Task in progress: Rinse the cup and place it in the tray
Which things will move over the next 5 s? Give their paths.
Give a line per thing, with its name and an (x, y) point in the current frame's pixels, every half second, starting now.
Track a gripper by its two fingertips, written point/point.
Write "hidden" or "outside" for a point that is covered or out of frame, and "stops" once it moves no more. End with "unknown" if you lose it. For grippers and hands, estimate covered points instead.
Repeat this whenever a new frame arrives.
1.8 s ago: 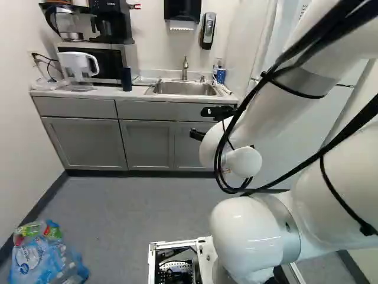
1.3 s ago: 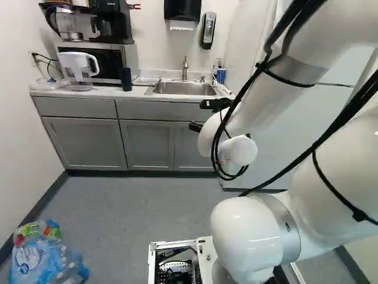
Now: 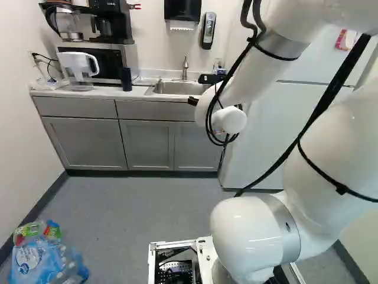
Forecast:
robot gripper: (197, 98)/(226, 102) (197, 91)/(225, 95) (196, 84)/(225, 88) (196, 78)/(224, 82) (195, 73)/(223, 77) (195, 68)/(222, 72) (194, 64)/(221, 67) (194, 59)/(220, 63) (194, 55)/(219, 58) (194, 50)/(219, 54) (194, 49)/(219, 53)

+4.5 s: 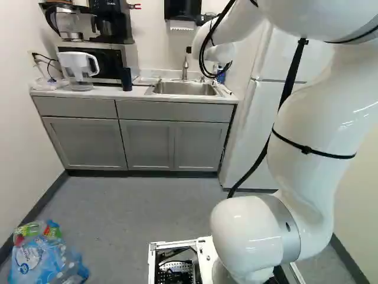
dark blue cup: (126, 79) (126, 79) (130, 79) (128, 80) (126, 82) (134, 82) (144, 84) (148, 85) (144, 86) (141, 88) (139, 90)
metal faucet lever: (185, 61) (185, 61) (189, 61) (189, 61) (190, 62) (198, 62) (210, 64) (217, 65) (218, 65) stops

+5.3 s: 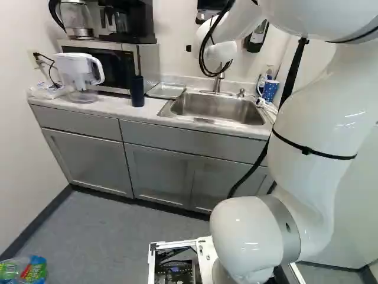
robot gripper: (194, 49)/(219, 53) (194, 49)/(219, 53) (194, 50)/(219, 53) (195, 55)/(220, 59) (196, 60)/(220, 64) (197, 65)/(220, 68) (198, 65)/(221, 69) (199, 65)/(222, 68) (200, 62)/(223, 66) (201, 59)/(224, 62) (200, 58)/(222, 61)

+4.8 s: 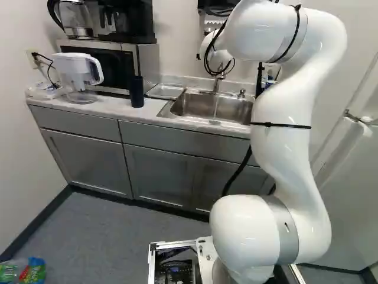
robot gripper: (201, 57)/(224, 60) (196, 58)/(219, 61) (190, 60)/(215, 63) (184, 66)/(210, 70) (183, 74)/(209, 78) (188, 80)/(215, 84) (195, 83)/(223, 88) (203, 86)/(232, 92) (198, 87)/(228, 92) (194, 87)/(224, 92) (189, 87)/(218, 92)

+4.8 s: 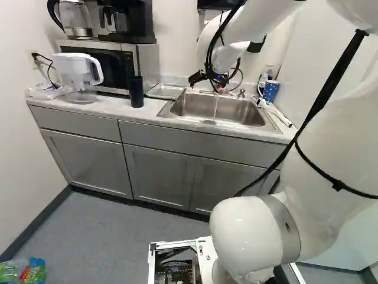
robot gripper: (192, 87)/(221, 92) (184, 88)/(213, 92) (173, 87)/(203, 91) (164, 87)/(194, 90) (154, 86)/(185, 89) (144, 87)/(175, 89) (133, 87)/(165, 88) (128, 87)/(159, 88) (126, 88)/(157, 89) (125, 90)/(157, 91) (125, 92)/(156, 95)

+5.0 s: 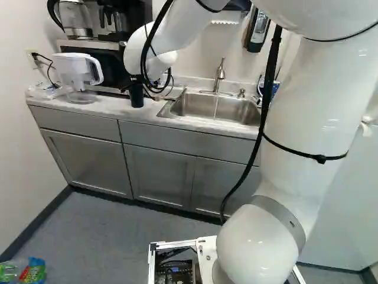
dark blue cup: (136, 92) (136, 92) (136, 92) (136, 92) (136, 92) (136, 92) (135, 92) (138, 89) (141, 86) (146, 82) (155, 74)
robot gripper: (125, 92)/(156, 95) (125, 92)/(155, 94) (125, 92)/(154, 94) (125, 92)/(152, 93) (126, 92)/(149, 93) (127, 92)/(146, 93) (128, 92)/(143, 93) (131, 90)/(145, 91) (134, 87)/(148, 88) (139, 82)/(153, 83) (148, 75)/(162, 76)

